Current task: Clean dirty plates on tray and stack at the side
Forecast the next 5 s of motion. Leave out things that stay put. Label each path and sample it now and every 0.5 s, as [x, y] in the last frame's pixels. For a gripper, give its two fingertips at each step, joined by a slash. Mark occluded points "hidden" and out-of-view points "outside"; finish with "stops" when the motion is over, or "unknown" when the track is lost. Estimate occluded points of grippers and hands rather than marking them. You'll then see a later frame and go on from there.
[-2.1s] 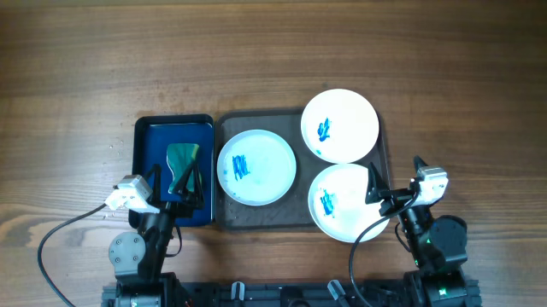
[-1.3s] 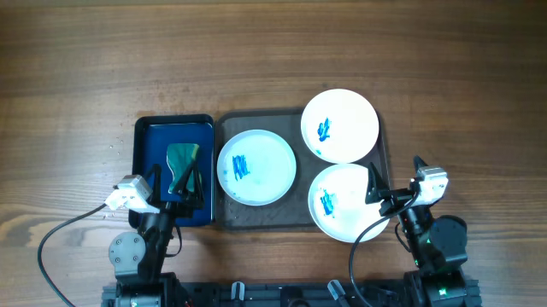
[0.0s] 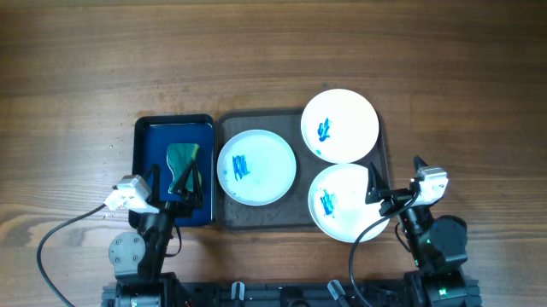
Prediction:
robot's left gripper: [154, 164]/[189, 161] [156, 169]/[189, 163] [149, 169]/[185, 148] [137, 158]/[176, 139] [151, 140]/[190, 127] [154, 146]/[193, 132] [155, 147]/[194, 133] [162, 146]/[184, 138] [153, 149]/[192, 135] [156, 149]/[189, 138] [158, 149]/[187, 138]
robot's right gripper: [371, 164]/[413, 158] [371, 164]/[413, 158] [371, 164]/[413, 158] [371, 164]/[413, 158] [371, 164]/[413, 158] [343, 182]/[371, 172] [329, 149]/[362, 149] [307, 137]/[342, 142] [282, 144]/[315, 147] [284, 153]/[318, 157] [286, 160]/[315, 164]

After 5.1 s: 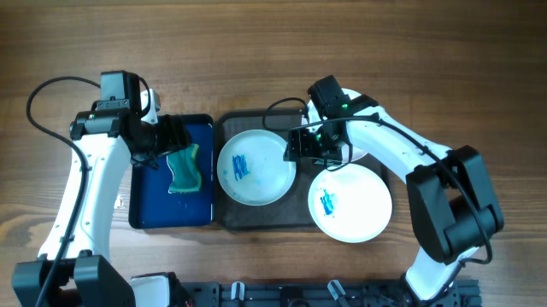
green sponge: [184, 168] [183, 168] [183, 168] [182, 168] [181, 169] [182, 170] [183, 170] [185, 172] [181, 168] [173, 163] [171, 169]
robot's left gripper: [158, 149]/[187, 138] [159, 148]/[186, 139] [159, 149]/[186, 139] [172, 145]/[172, 145] [165, 170]/[174, 168] [162, 165]/[185, 162] [174, 159]/[196, 156] [186, 168]/[187, 168] [188, 176]/[188, 176] [167, 159]/[168, 159] [170, 165]/[171, 165]
robot's right gripper: [285, 159]/[313, 163] [274, 166]/[293, 168] [287, 171]/[288, 171] stops

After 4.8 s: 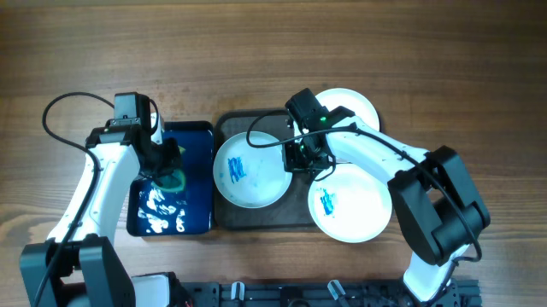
green sponge: [170, 170] [173, 169] [210, 157] [252, 157] [251, 160] [250, 163] [247, 173] [270, 174] [275, 173] [274, 178] [274, 183]
robot's left gripper: [168, 166]/[168, 166] [170, 165]/[171, 165] [207, 146]/[207, 146] [255, 153]/[255, 153] [264, 158]/[264, 158] [249, 161]/[249, 161] [238, 173]/[238, 173] [281, 176]/[282, 176] [264, 160]/[264, 160] [228, 165]/[228, 165] [279, 182]/[279, 182]

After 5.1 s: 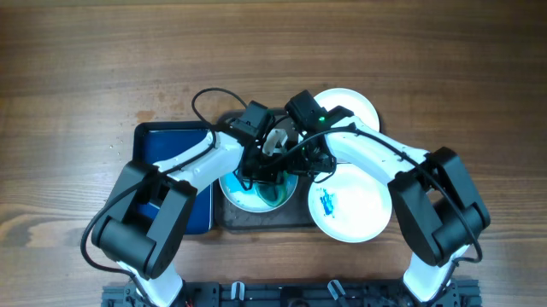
green sponge: [273, 184] [256, 159] [232, 166] [246, 177] [264, 186] [252, 179] [245, 155] [255, 149] [264, 150] stops
robot's left gripper: [281, 181]/[281, 181] [252, 157]/[252, 157] [227, 165]/[227, 165] [264, 188]/[264, 188] [261, 185]/[262, 185] [252, 172]/[252, 172] [244, 148]/[244, 148] [249, 144]/[250, 144] [271, 154]/[271, 154] [256, 146]/[256, 146] [243, 143]/[244, 143]

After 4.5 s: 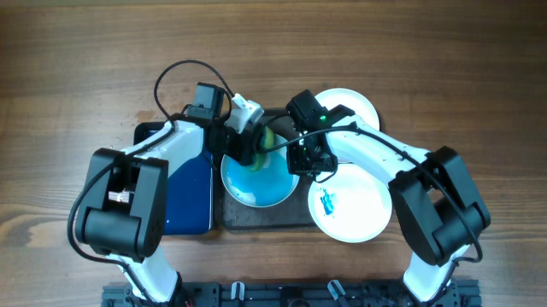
green sponge: [261, 149] [261, 151] [261, 153] [261, 155] [260, 171] [246, 167] [228, 165] [204, 168] [179, 172] [169, 171] [168, 171]
robot's left gripper: [256, 146]/[256, 146] [243, 143]/[244, 143] [237, 145]/[237, 145] [262, 156]/[262, 156] [270, 168]/[270, 168] [243, 167]/[243, 167] [209, 150]/[209, 150] [165, 163]/[166, 163] [147, 177]/[184, 163] [114, 159]/[157, 139] [45, 207]/[78, 166]

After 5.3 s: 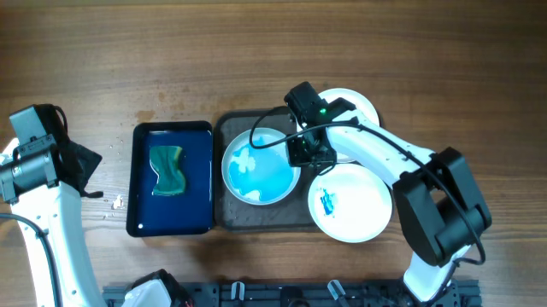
pale blue stained plate: [261, 166] [267, 155] [273, 143] [261, 128] [232, 108] [216, 116] [200, 123] [177, 128] [180, 122] [184, 111] [181, 117]
robot's right gripper: [299, 161]/[300, 161] [304, 148]/[304, 148] [311, 132]/[311, 132] [304, 108]/[305, 108] [272, 93]/[273, 93] [232, 108]/[232, 108] [214, 114]/[214, 113] [202, 106]/[203, 106] [190, 101]/[190, 100] [186, 93]/[186, 92] [171, 102]/[171, 102]

